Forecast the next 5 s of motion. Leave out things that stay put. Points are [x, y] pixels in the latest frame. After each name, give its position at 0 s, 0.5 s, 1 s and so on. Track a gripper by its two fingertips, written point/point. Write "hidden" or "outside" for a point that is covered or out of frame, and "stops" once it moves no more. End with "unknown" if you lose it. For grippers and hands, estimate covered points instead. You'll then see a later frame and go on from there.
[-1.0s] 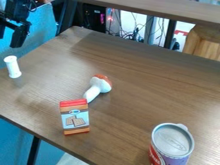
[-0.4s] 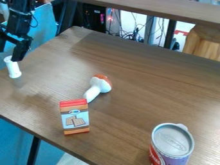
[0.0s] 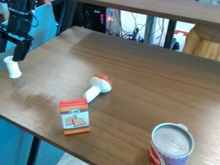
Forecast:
white thread spool: [13, 67] [13, 67] [10, 66] [7, 66] [5, 67] [10, 64] [34, 61] [59, 58] [75, 59] [78, 64] [79, 65]
black robot gripper: [1, 52]/[17, 61] [2, 50]/[19, 59] [0, 51]/[11, 62] [0, 56]/[9, 63] [0, 58]/[4, 62] [5, 53]/[8, 57] [29, 51]/[34, 56] [52, 48]/[60, 54] [68, 49]/[78, 56] [71, 55]/[84, 64] [56, 48]/[73, 58]

